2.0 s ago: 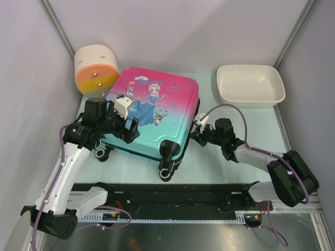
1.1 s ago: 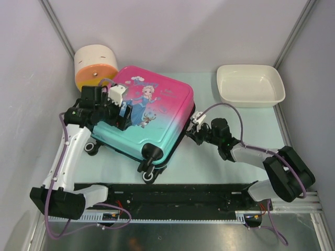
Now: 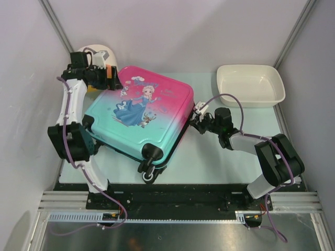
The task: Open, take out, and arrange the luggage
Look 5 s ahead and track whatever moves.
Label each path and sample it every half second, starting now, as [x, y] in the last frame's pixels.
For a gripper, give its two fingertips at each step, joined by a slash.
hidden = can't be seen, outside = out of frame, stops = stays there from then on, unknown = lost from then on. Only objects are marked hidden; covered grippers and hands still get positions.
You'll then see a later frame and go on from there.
pink and teal suitcase: [142, 119] [150, 114] [151, 113] [150, 112] [149, 112] [149, 112] [148, 111] [147, 110] [145, 108] [143, 106] [142, 106]
robot's left gripper: [109, 86]/[123, 87] [131, 73]/[140, 76] [132, 96]/[147, 105] [129, 138]/[141, 151] [134, 150]/[143, 166] [132, 157]/[138, 169] [138, 149]/[145, 160] [136, 148]/[140, 154] [118, 143]/[123, 150] [113, 137]/[118, 145] [113, 137]/[116, 145]
robot's right gripper: [189, 123]/[189, 123] [195, 127]/[195, 127] [194, 129]/[194, 129] [193, 128]/[193, 128] [192, 128]/[192, 128] [193, 127]/[193, 127] [193, 127]/[193, 127] [193, 126]/[193, 126] [199, 122]/[199, 122] [196, 115]/[196, 115] [200, 106]/[200, 106]

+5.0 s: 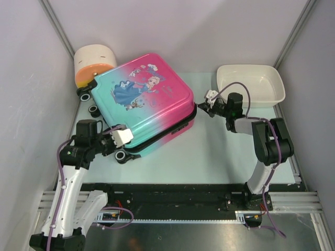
pink and teal suitcase: [142, 106] [142, 106] [142, 106] [142, 106] [143, 110] [154, 125] [155, 127] [157, 127] [157, 117] stops
robot's left gripper: [113, 137]/[116, 145] [106, 110]/[119, 127] [101, 45]/[120, 48] [101, 42]/[118, 43] [110, 49]/[126, 55] [135, 56]/[149, 67] [87, 70]/[107, 72] [108, 119]/[123, 116] [120, 92]/[133, 91] [142, 102]/[155, 111] [137, 103]/[150, 113]
robot's right gripper: [199, 105]/[199, 105] [196, 102]/[196, 102] [195, 102]/[195, 102] [195, 102]/[195, 102] [196, 104]/[196, 104] [206, 125]/[206, 125] [207, 131]/[207, 131] [208, 133]/[208, 133] [205, 138]/[205, 138] [199, 140]/[199, 140] [204, 123]/[204, 123]

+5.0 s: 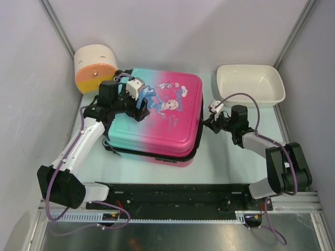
pink and teal suitcase: [155, 116] [154, 116] [142, 118] [136, 122] [136, 122] [135, 123] [135, 125] [135, 125] [135, 125] [135, 126] [137, 128]
robot's left gripper: [137, 103]/[149, 112] [128, 97]/[141, 107] [122, 104]/[136, 112] [121, 81]/[136, 87] [153, 63]/[169, 72] [161, 69]/[176, 78] [165, 73]/[180, 83] [113, 61]/[130, 66] [118, 80]/[133, 82] [109, 79]/[125, 81] [124, 80]/[136, 85]
robot's right gripper: [204, 122]/[204, 122] [199, 120]/[199, 120] [184, 130]/[184, 130] [180, 142]/[180, 142] [188, 127]/[188, 127] [194, 116]/[194, 116] [189, 107]/[189, 107] [188, 107]/[188, 107] [189, 109]/[189, 109] [189, 111]/[189, 111] [194, 115]/[194, 115]

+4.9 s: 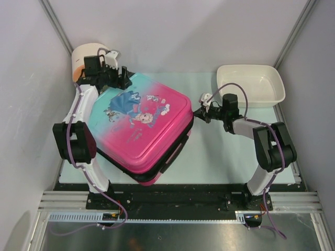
robot's left gripper: [121, 81]/[133, 84] [157, 90]/[164, 99] [158, 90]/[164, 100] [158, 91]/[164, 100] [158, 91]/[164, 100] [159, 89]/[165, 99] [126, 88]/[138, 93] [81, 112]/[97, 112] [85, 116]/[102, 117] [89, 116]/[105, 115] [95, 118]/[108, 116]
robot's right gripper: [193, 113]/[193, 113] [203, 123]/[203, 123] [198, 118]/[198, 118] [190, 114]/[190, 114] [184, 112]/[184, 112] [181, 108]/[181, 107] [202, 90]/[210, 79] [197, 129]/[206, 124] [180, 149]/[188, 149] [175, 150]/[181, 150] [188, 134]/[188, 134]

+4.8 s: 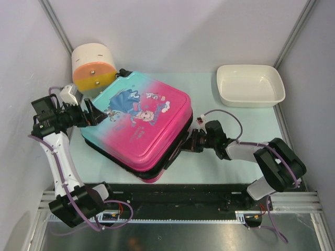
pink and teal suitcase: [136, 125] [145, 121] [155, 116] [157, 116] [157, 116] [164, 112] [166, 105] [165, 100] stops
robot's left gripper: [92, 116]/[107, 115] [96, 119]/[109, 117] [94, 126]/[108, 126] [99, 125]/[112, 129] [109, 125]/[118, 129] [121, 118]/[127, 121] [122, 111]/[132, 115] [103, 113]/[117, 121] [95, 116]/[112, 126] [104, 113]/[119, 122] [99, 90]/[117, 98]
robot's right gripper: [181, 147]/[181, 147] [198, 122]/[198, 122] [205, 121]/[206, 122] [211, 112]/[222, 108] [199, 160]/[200, 146] [180, 175]/[180, 165] [180, 150]/[182, 143] [182, 141]/[185, 133] [176, 141]/[180, 128] [180, 141]/[186, 127] [174, 147]/[179, 132]

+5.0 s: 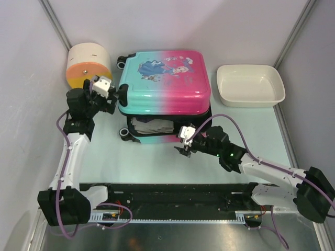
pink and teal suitcase: [165, 97] [165, 95] [163, 86] [163, 77] [166, 73] [169, 73] [169, 76] stops
robot's left gripper: [99, 89]/[116, 98] [93, 73]/[113, 81] [94, 98]/[111, 99] [118, 116]/[132, 114] [133, 116]/[138, 116] [134, 117]/[134, 117] [131, 118]/[139, 121] [124, 101]/[138, 106] [107, 104]/[124, 110] [113, 112]/[129, 116] [120, 109]/[134, 116]
robot's right gripper: [174, 146]/[179, 131] [168, 109]/[177, 94] [173, 60]/[187, 47] [177, 28]/[193, 17] [190, 24]/[205, 13] [195, 39]/[209, 27] [199, 41]/[213, 29] [199, 58]/[215, 40] [190, 145]/[191, 125] [195, 151]/[196, 135] [198, 147]/[202, 131]

